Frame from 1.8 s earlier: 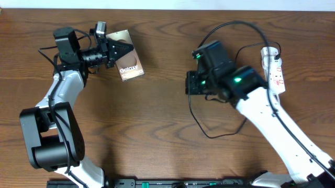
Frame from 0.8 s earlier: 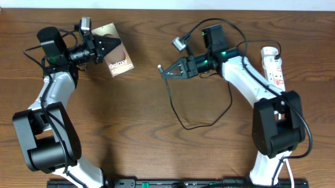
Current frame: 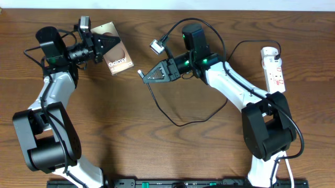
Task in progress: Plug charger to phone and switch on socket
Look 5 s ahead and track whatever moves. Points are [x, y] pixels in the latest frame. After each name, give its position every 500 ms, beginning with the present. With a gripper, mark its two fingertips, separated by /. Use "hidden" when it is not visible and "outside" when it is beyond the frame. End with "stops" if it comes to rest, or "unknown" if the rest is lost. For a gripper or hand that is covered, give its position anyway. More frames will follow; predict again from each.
Galaxy phone: [112, 48] [110, 42] [116, 42] [106, 40] [97, 40] [97, 40] [97, 40] [97, 40] [97, 41] stops
black charger cable: [207, 88] [205, 88] [205, 88] [206, 89] [222, 97] [232, 98] [232, 98] [232, 98] [228, 95] [215, 90] [205, 87]
robot's left gripper: [118, 39]/[118, 39] [116, 32]/[116, 32] [121, 32]/[121, 32] [114, 30]/[114, 30] [102, 30]/[102, 29] stops
robot's right gripper: [144, 80]/[144, 80] [141, 80]/[141, 80] [141, 79]/[141, 79] [141, 81]/[141, 81] [173, 96]/[173, 96] [195, 102]/[195, 102] [194, 102]/[195, 102] [193, 102]/[195, 102] [193, 100]/[193, 100] [153, 77]/[153, 77] [138, 86]/[138, 86]

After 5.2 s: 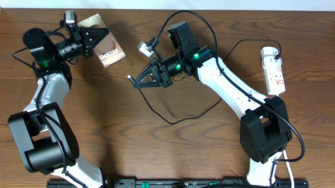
Galaxy phone: [102, 40] [104, 40] [103, 40] [106, 40] [109, 40] [113, 41] stops
robot's left gripper: [108, 31]/[108, 30] [109, 31]/[109, 30] [109, 30]/[109, 30] [112, 30]/[112, 30] [115, 31]/[115, 30] [117, 31]/[117, 30] [122, 31]/[122, 31] stops
robot's right gripper: [134, 85]/[134, 85] [133, 85]/[133, 85] [132, 83]/[132, 83] [132, 81]/[132, 81] [133, 81]/[133, 81] [131, 77]/[131, 77] stops

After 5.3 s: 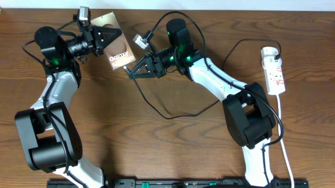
Galaxy phone: [113, 41] [113, 41] [113, 40] [112, 38] [112, 37] [111, 35] [109, 35] [108, 35] [108, 35] stops
robot's left gripper: [120, 32]/[120, 31] [120, 31]/[120, 31] [120, 31]/[120, 30] [119, 29]/[119, 28] [118, 27]/[118, 26] [117, 25]/[117, 25] [113, 25]/[113, 24] [113, 25]/[113, 25] [113, 25]/[113, 25] [114, 25]/[114, 24] [116, 24]/[116, 24]
robot's right gripper: [130, 76]/[130, 76] [131, 74]/[131, 74] [131, 74]/[131, 74] [131, 72]/[131, 72] [132, 70]/[132, 70] stops

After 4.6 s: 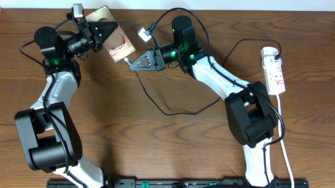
Galaxy phone: [110, 34] [110, 34] [110, 34] [110, 34] [110, 34] [109, 33] [108, 33] [108, 32] [107, 29] [106, 28] [105, 27]
robot's left gripper: [116, 24]/[116, 24] [116, 24]/[116, 24] [116, 24]/[116, 24] [116, 24]/[116, 24] [116, 24]/[115, 24] [115, 24]/[115, 24] [114, 24]/[114, 23] [114, 21]/[114, 21] [113, 19]/[113, 19] [112, 18]/[112, 18] [110, 17]/[110, 16]
robot's right gripper: [131, 67]/[131, 67] [131, 68]/[131, 68] [131, 67]/[131, 67] [132, 66]/[132, 66] [132, 66]/[132, 66] [132, 65]/[132, 65] [131, 64]/[131, 64] [131, 62]/[131, 62] [130, 60]/[130, 60] [129, 58]/[129, 58] [128, 56]/[128, 56]

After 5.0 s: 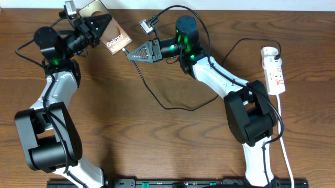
Galaxy phone: [105, 27] [104, 25] [103, 24] [103, 23] [103, 23] [103, 23] [103, 24] [103, 23] [104, 21] [105, 20] [105, 18]
robot's right gripper: [129, 56]/[129, 56] [127, 55]/[127, 55] [126, 54]/[126, 54] [126, 54]/[126, 54] [126, 53]/[126, 53] [126, 53]/[126, 53] [126, 54]/[126, 54] [126, 53]/[126, 53] [125, 51]/[125, 51] [125, 50]/[125, 50] [124, 49]/[124, 49]

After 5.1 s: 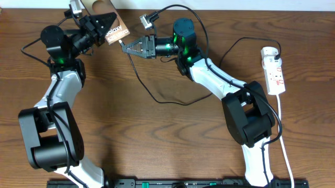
Galaxy phone: [105, 17] [102, 19] [100, 20] [100, 21] [100, 21] [101, 21] [102, 20] [104, 19] [103, 18] [100, 18] [98, 17]
robot's left gripper: [116, 15]/[116, 15] [110, 18]/[110, 18] [110, 20]/[110, 20] [110, 21]/[110, 20] [110, 20]/[110, 20] [110, 20]/[110, 20] [115, 19]/[115, 18] [115, 19]/[115, 18] [113, 17]/[113, 17] [107, 16]/[107, 16] [115, 17]/[115, 16]
robot's right gripper: [124, 48]/[124, 48] [124, 48]/[124, 48] [124, 50]/[124, 50] [121, 54]/[121, 54] [120, 56]/[120, 56] [123, 54]/[123, 54] [123, 54]/[123, 54] [125, 51]/[125, 51] [126, 48]/[126, 48] [129, 55]/[129, 55] [129, 53]/[129, 53]

